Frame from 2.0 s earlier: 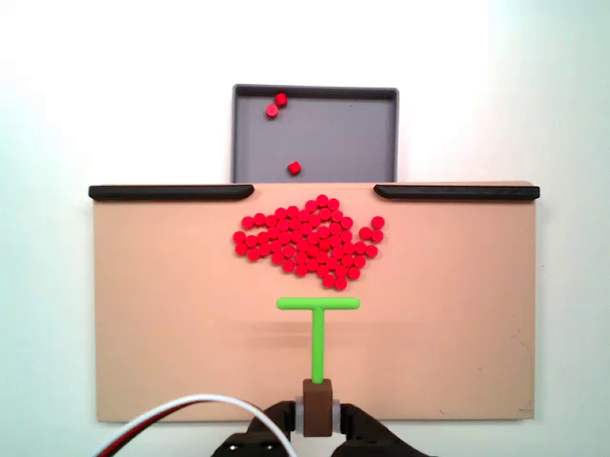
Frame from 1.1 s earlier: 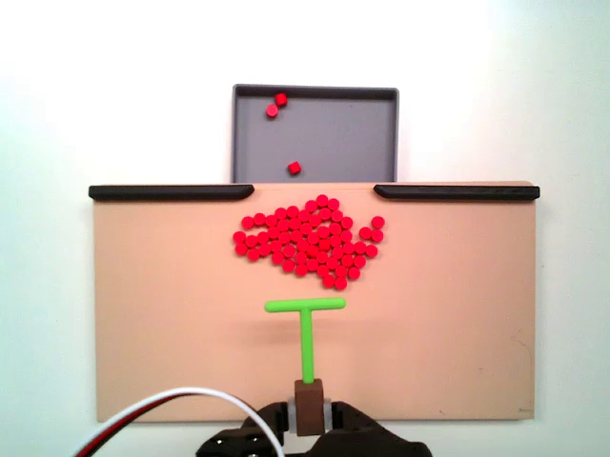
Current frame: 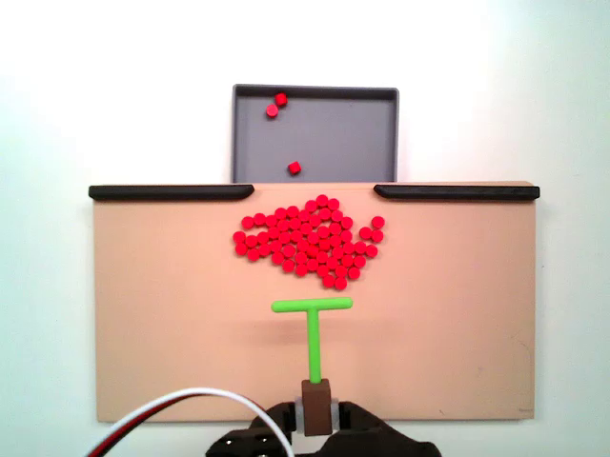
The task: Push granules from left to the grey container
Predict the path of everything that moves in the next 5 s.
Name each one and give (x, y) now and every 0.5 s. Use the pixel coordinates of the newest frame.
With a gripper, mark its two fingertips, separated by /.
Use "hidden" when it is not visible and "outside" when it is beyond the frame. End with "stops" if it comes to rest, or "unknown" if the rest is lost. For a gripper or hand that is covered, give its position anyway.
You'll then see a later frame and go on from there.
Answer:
green T-shaped pusher with brown handle: (315, 364) (319, 364) (288, 363) (267, 376) (235, 383) (189, 333) (158, 283) (162, 283) (166, 278) (171, 270) (177, 265)
black robot gripper: (294, 406)/(339, 406) (297, 406)/(343, 407) (260, 401)/(306, 408) (220, 397)/(255, 429) (188, 387)/(205, 427) (140, 331)/(153, 372) (109, 281)/(122, 321) (114, 280)/(126, 319) (120, 274)/(131, 313) (126, 265)/(137, 302) (134, 259)/(144, 295)

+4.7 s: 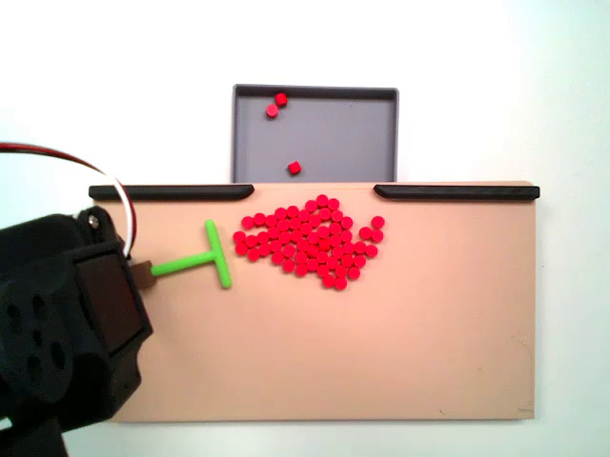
green T-shaped pusher with brown handle: (173, 267) (180, 264) (187, 261) (193, 259) (197, 258) (201, 256) (203, 255) (207, 252) (212, 249) (216, 246) (219, 244)
black robot gripper: (129, 261)/(139, 298) (137, 257)/(147, 294) (146, 254)/(155, 289) (152, 251)/(162, 286) (156, 250)/(166, 285) (160, 249)/(171, 283) (163, 248)/(174, 282) (167, 246)/(178, 280) (172, 244)/(184, 277) (177, 241)/(189, 274) (181, 240)/(193, 272)

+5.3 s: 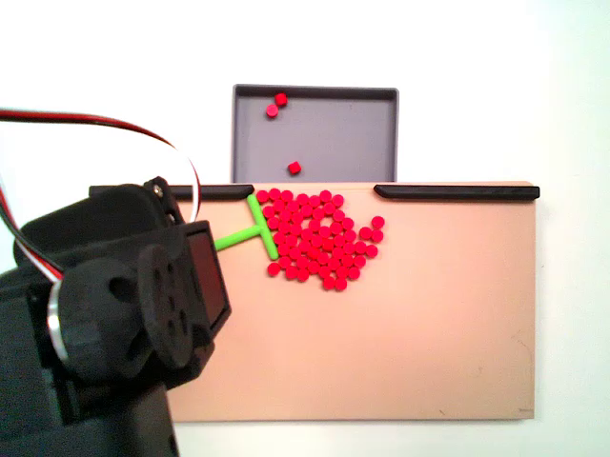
green T-shaped pusher with brown handle: (222, 243) (228, 241) (230, 239) (233, 237) (235, 235) (236, 233) (239, 231) (245, 229) (242, 229) (229, 235) (233, 268)
pile of red granules: (316, 238) (318, 237) (319, 236) (320, 235) (321, 234) (322, 234) (323, 234) (324, 233) (325, 231) stops
black robot gripper: (184, 238)/(196, 270) (190, 237)/(202, 269) (192, 236)/(205, 268) (195, 235)/(208, 267) (197, 234)/(211, 265) (198, 232)/(212, 264) (201, 231)/(216, 263) (208, 229)/(222, 261) (202, 229)/(217, 262) (182, 239)/(202, 274) (192, 284)/(222, 310)

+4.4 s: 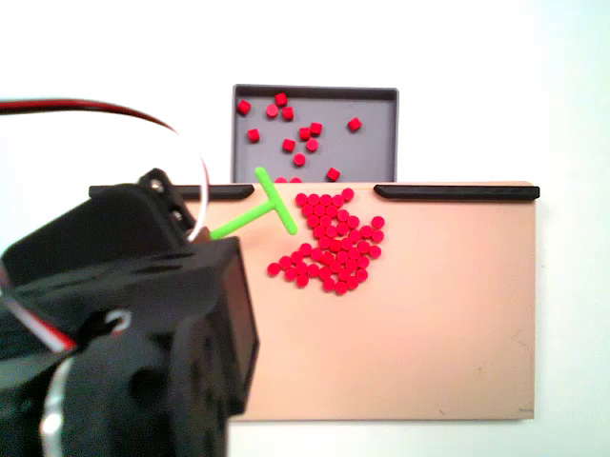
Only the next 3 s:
green T-shaped pusher with brown handle: (228, 228) (232, 262) (237, 295) (241, 328) (276, 357) (285, 357) (293, 357)
black robot gripper: (180, 229)/(198, 267) (190, 275)/(218, 303) (200, 320)/(238, 339) (211, 366)/(258, 375) (251, 400)/(301, 402) (260, 400)/(310, 402) (267, 401)/(317, 403)

